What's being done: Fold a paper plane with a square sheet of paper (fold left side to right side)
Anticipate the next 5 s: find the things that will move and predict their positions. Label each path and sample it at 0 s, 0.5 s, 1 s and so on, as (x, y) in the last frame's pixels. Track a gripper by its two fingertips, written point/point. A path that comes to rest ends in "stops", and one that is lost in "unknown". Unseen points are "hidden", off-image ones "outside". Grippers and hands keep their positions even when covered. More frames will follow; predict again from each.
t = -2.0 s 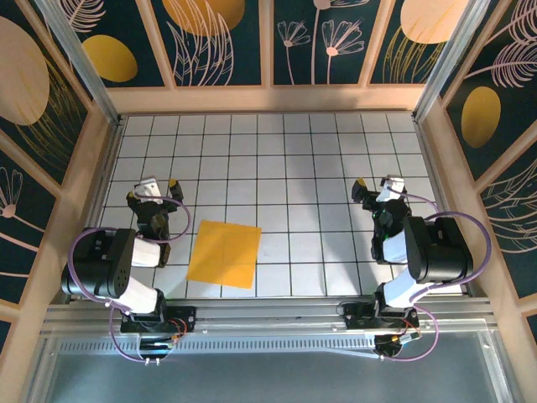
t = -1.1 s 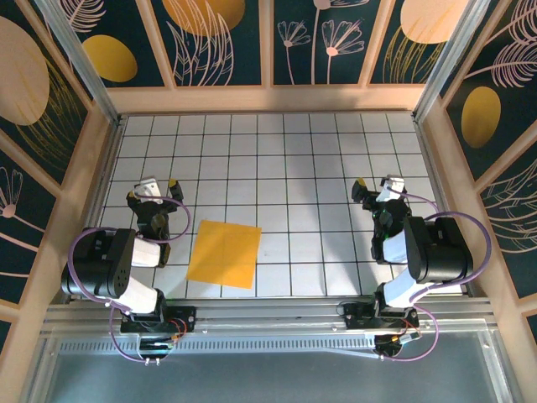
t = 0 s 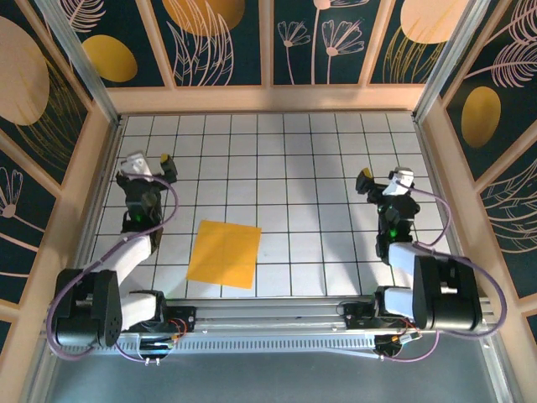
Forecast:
orange square paper sheet: (224, 254) (224, 254) (226, 253) (234, 251) (249, 235) (261, 219) (264, 215) (266, 211) stops
robot's left gripper: (131, 166)/(161, 157) (176, 187)/(200, 178) (223, 238)/(246, 233) (234, 248)/(257, 243) (249, 234)/(270, 225) (263, 216)/(282, 206) (267, 207)/(288, 198) (263, 189)/(284, 182) (248, 219)/(259, 216) (250, 224)/(257, 222) (252, 222)/(257, 221)
robot's right gripper: (367, 170)/(396, 175) (350, 177)/(371, 186) (334, 178)/(356, 186) (336, 180)/(359, 188) (337, 180)/(361, 189) (338, 180)/(362, 189) (338, 182)/(360, 191) (309, 175)/(335, 179) (274, 187)/(299, 185) (270, 196)/(295, 192) (264, 205)/(285, 200)

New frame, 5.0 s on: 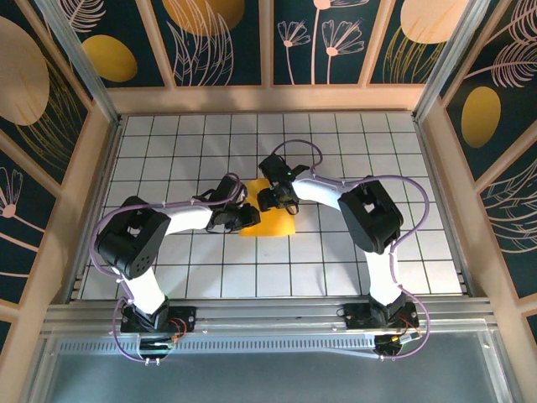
orange square paper sheet: (267, 207) (271, 202) (280, 181) (275, 167) (258, 172) (260, 173) (263, 195) (258, 211) (262, 210) (265, 210) (267, 210)
robot's left gripper: (252, 222)/(258, 220) (245, 213)/(255, 209) (221, 189)/(234, 182) (232, 164)/(237, 174) (236, 163)/(238, 172) (239, 166)/(239, 166) (242, 199)/(242, 199) (237, 206)/(237, 206) (237, 208)/(242, 205) (256, 198)/(265, 194) (262, 204)/(265, 202)
robot's right gripper: (266, 205)/(283, 201) (272, 206)/(279, 205) (282, 172)/(287, 172) (269, 170)/(270, 168) (258, 174)/(259, 172) (277, 158)/(286, 154) (298, 172)/(309, 173) (286, 203)/(286, 203) (285, 209)/(285, 209) stops

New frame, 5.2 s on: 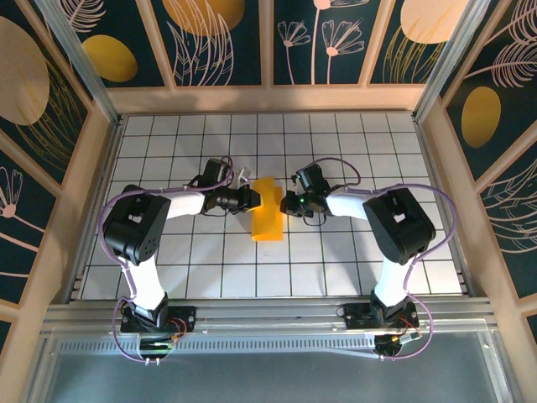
robot's left gripper: (262, 204)/(263, 203) (262, 205)/(262, 204) (262, 205)/(262, 204) (249, 199)/(258, 195) (249, 210)/(260, 206) stops
robot's right gripper: (282, 209)/(282, 209) (277, 197)/(287, 201) (268, 204)/(269, 205) (275, 208)/(275, 208) (276, 209)/(276, 209) (275, 208)/(279, 210) (296, 191)/(306, 194) (300, 194)/(310, 197) stops

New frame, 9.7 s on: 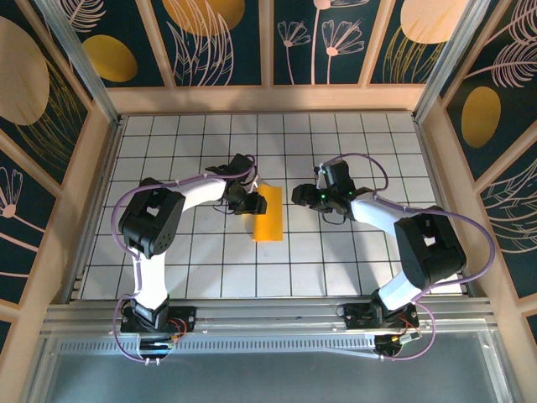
robot's left gripper: (251, 213)/(262, 213) (251, 213)/(262, 213) (251, 213)/(262, 213) (251, 213)/(262, 213) (251, 213)/(262, 213) (251, 213)/(262, 213) (250, 212)/(264, 211) (252, 197)/(259, 196) (259, 214)/(260, 213) (254, 216)/(255, 215) (253, 212)/(254, 212)
robot's right gripper: (294, 197)/(307, 201) (289, 200)/(302, 204) (287, 201)/(299, 204) (285, 201)/(298, 205) (280, 203)/(288, 205) (273, 213)/(273, 213) stops

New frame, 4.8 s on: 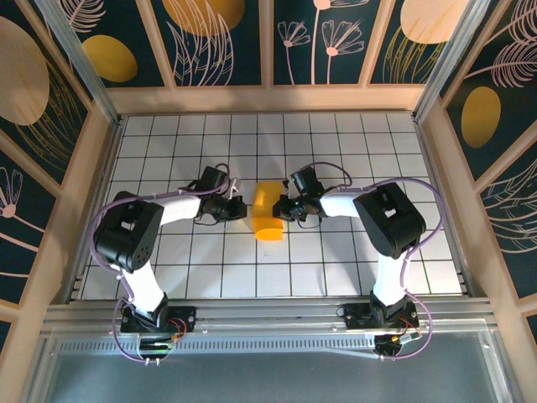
robot's left gripper: (246, 214)/(247, 214) (260, 214)/(260, 214) (258, 217)/(258, 217) (258, 217)/(258, 217) (258, 217)/(258, 217) (258, 217)/(258, 217) (252, 231)/(252, 231) (251, 229)/(252, 229) (260, 226)/(260, 226) (259, 232)/(259, 232) (253, 244)/(254, 244)
robot's right gripper: (274, 216)/(274, 216) (274, 216)/(274, 216) (273, 216)/(273, 216) (270, 214)/(270, 214) (259, 204)/(259, 204) (262, 207)/(262, 207) stops

